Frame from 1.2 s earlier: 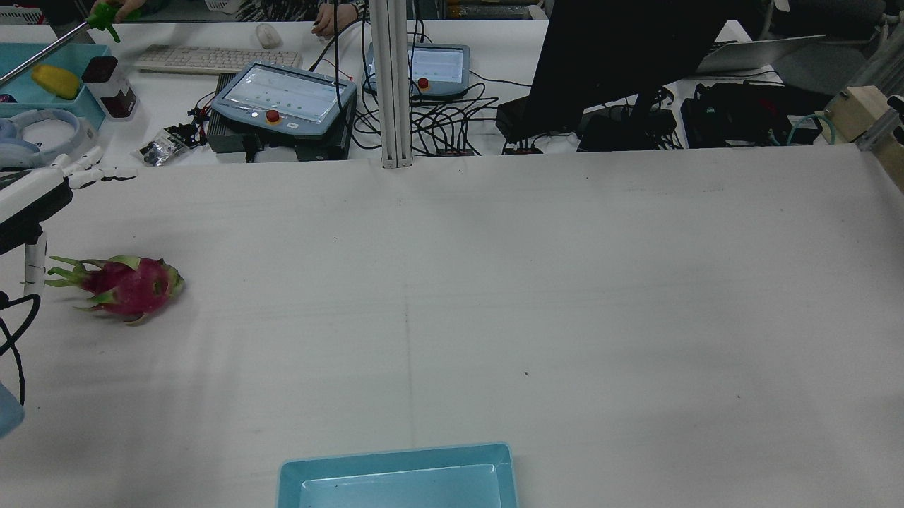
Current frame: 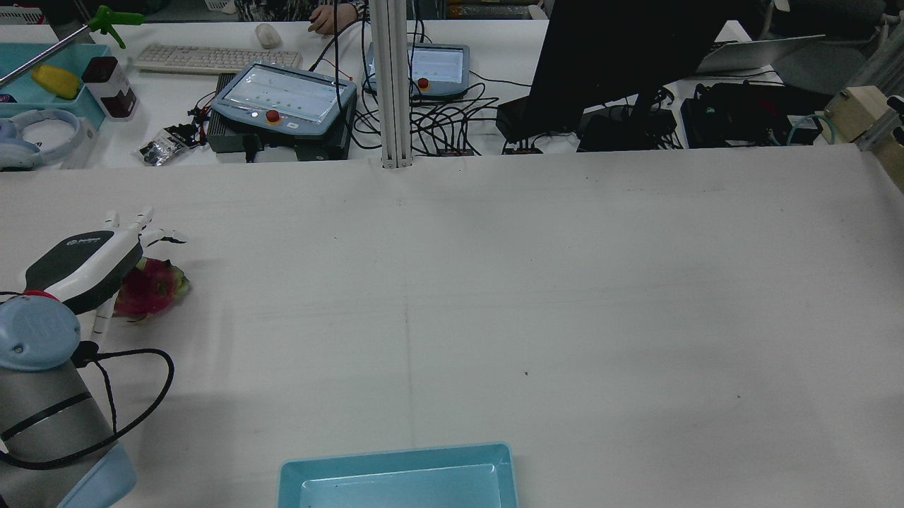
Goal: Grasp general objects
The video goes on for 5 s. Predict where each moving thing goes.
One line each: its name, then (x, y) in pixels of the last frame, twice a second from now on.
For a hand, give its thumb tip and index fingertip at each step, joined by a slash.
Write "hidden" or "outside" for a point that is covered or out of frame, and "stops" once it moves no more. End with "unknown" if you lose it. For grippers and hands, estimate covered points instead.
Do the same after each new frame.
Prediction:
pink dragon fruit: (136, 288) (134, 292) (134, 294) (137, 292) (132, 293) (129, 293) (160, 293) (192, 292) (223, 291) (345, 307) (431, 340)
five-fingered robot hand: (96, 343)/(185, 240) (104, 333)/(184, 239) (113, 327)/(186, 244) (124, 326)/(193, 259) (124, 325)/(181, 267) (126, 325)/(170, 273) (158, 330)/(200, 267) (190, 335)/(231, 261) (222, 340)/(261, 255) (321, 362)/(391, 278) (384, 399)/(483, 319)

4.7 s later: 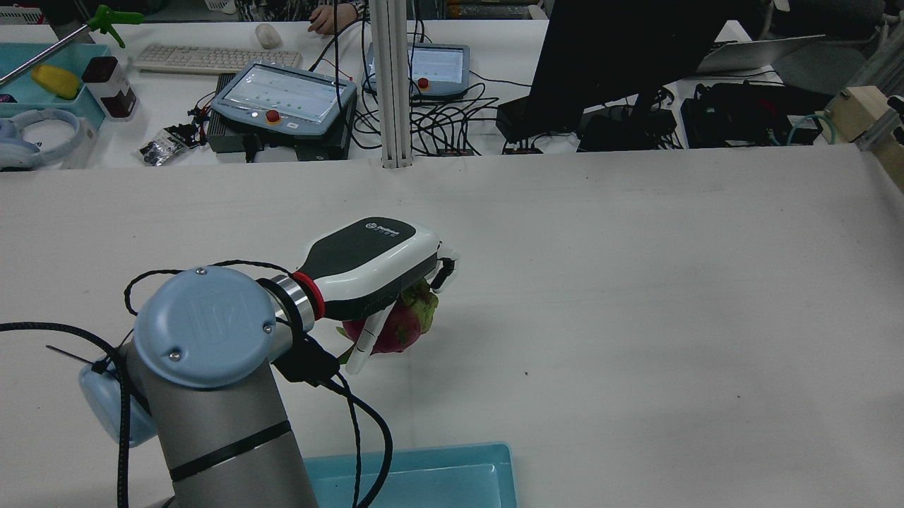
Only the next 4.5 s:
pink dragon fruit: (386, 315) (459, 358) (475, 396) (487, 432) (475, 460) (441, 505) hidden hidden hidden hidden
five-fingered robot hand: (352, 371)/(435, 289) (405, 418)/(512, 340) (418, 454)/(528, 379) (430, 486)/(540, 416) (434, 507)/(537, 447) (388, 506)/(528, 438) (326, 465)/(447, 396) (239, 387)/(330, 315) (151, 308)/(213, 235) (69, 234)/(103, 159)

